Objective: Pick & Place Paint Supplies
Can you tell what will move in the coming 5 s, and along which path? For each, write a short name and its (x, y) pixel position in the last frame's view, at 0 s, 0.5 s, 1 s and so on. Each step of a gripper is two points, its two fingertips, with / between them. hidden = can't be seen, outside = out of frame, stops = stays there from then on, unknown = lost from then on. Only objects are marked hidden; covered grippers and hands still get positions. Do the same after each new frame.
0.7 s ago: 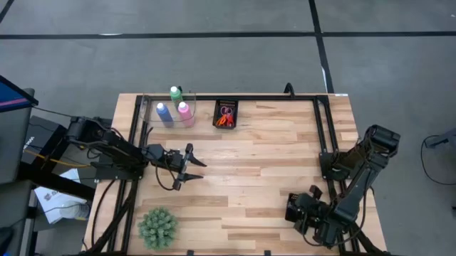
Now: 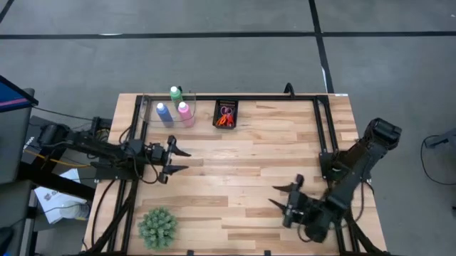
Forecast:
robot's left gripper: (191, 156)/(189, 167) (186, 150)/(185, 161) (186, 146)/(186, 156) (184, 137)/(184, 147) (177, 137)/(177, 146) (180, 144)/(180, 151) (183, 153)/(183, 159) stops
robot's right gripper: (270, 199)/(274, 188) (250, 209)/(248, 199) (284, 183)/(282, 176) (291, 177)/(289, 171) (294, 176)/(292, 170) (293, 176)/(291, 170) (290, 169)/(288, 163) stops

